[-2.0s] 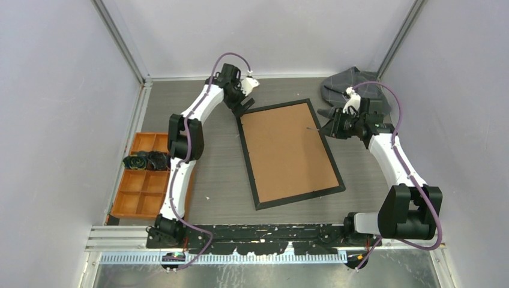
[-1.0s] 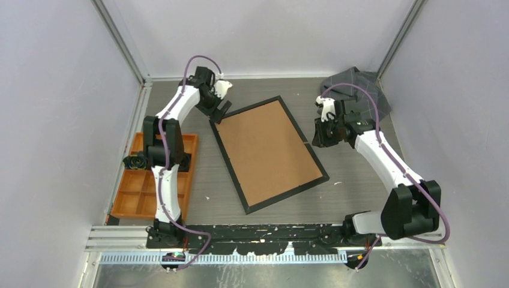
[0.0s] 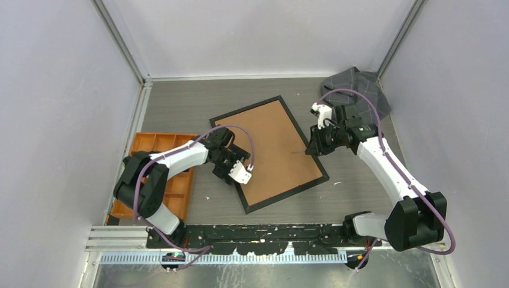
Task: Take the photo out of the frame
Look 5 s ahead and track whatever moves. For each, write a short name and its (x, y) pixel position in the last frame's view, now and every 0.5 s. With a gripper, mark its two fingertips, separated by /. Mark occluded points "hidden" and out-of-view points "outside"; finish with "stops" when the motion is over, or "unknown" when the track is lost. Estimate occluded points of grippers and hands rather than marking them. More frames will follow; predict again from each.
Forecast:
black picture frame with brown backing: (266, 151) (276, 145) (281, 142) stops
thin screwdriver: (305, 151) (305, 151) (302, 153) (293, 159) (287, 165) (283, 169) (280, 169) (278, 168) (276, 170) stops
robot's left gripper: (240, 157)/(230, 174) (244, 163)/(242, 166) (254, 160)/(249, 174) (239, 137)/(234, 154) (241, 145)/(235, 159) (243, 145)/(239, 155) stops
robot's right gripper: (307, 152)/(310, 151) (307, 152)/(310, 151) (306, 151)/(308, 150) (294, 160)/(296, 159) (289, 163)/(291, 162) (287, 170)/(289, 169) (283, 166)/(285, 165) (280, 167)/(281, 167) (277, 169)/(279, 167) (275, 172)/(277, 170) (274, 173)/(276, 171)

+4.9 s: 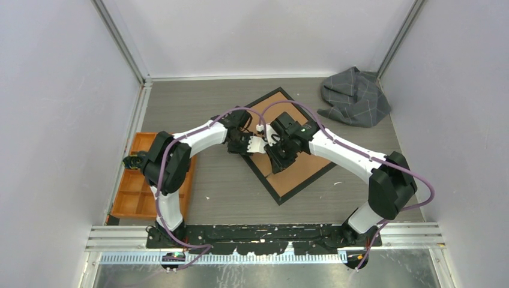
thin screwdriver: (273, 171) (272, 172) (276, 167) (281, 162) (284, 159) (281, 164) stops
robot's right gripper: (274, 173)/(276, 171) (272, 174)/(274, 172) (272, 171)/(274, 169) (285, 153)/(287, 151) (287, 158)/(289, 157) (282, 164)/(284, 162) stops

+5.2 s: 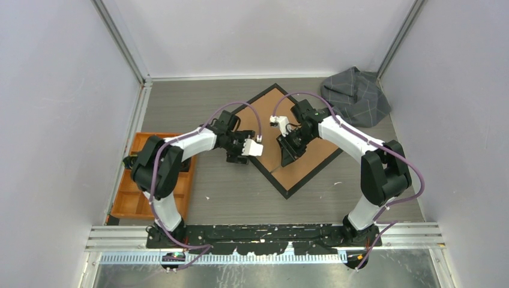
thin screwdriver: (282, 165) (280, 165) (278, 167) (278, 165) (284, 151) (269, 140) stops
robot's left gripper: (247, 143)/(243, 160) (246, 145)/(244, 152) (245, 146)/(244, 152) (244, 145)/(244, 152) (237, 139)/(238, 155) (235, 134)/(234, 152) (242, 138)/(239, 156) (242, 140)/(239, 156) (242, 139)/(240, 153) (236, 131)/(233, 146) (234, 134)/(231, 146)
robot's right gripper: (283, 165)/(285, 164) (281, 167)/(283, 164) (277, 171)/(279, 168) (280, 167)/(282, 164) (286, 151)/(288, 149) (271, 139)/(273, 138) (271, 142)/(273, 141) stops

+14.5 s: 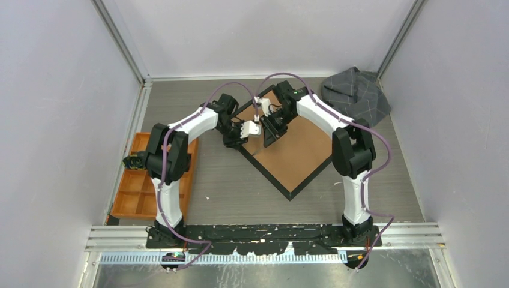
black picture frame with brown backing: (282, 139) (280, 140) (278, 140) (277, 140) (276, 139) (275, 141) (271, 147) stops
thin screwdriver: (263, 146) (261, 147) (259, 148) (256, 148) (254, 149) (250, 150) (246, 153) (243, 155) (248, 144) (269, 136) (282, 133)
robot's left gripper: (240, 143)/(240, 149) (238, 143)/(238, 149) (236, 142)/(237, 148) (234, 140)/(236, 148) (234, 140)/(236, 148) (234, 140)/(235, 148) (230, 143)/(232, 150) (228, 141)/(232, 150) (215, 125)/(219, 142) (224, 131)/(218, 147) (229, 140)/(221, 152)
robot's right gripper: (264, 147)/(266, 145) (261, 149)/(264, 147) (259, 149)/(261, 148) (256, 149)/(259, 148) (253, 152)/(255, 150) (251, 152)/(254, 149) (246, 155)/(248, 152) (245, 156)/(247, 153) (245, 147)/(247, 145) (260, 136)/(262, 135) (306, 149)/(308, 147)

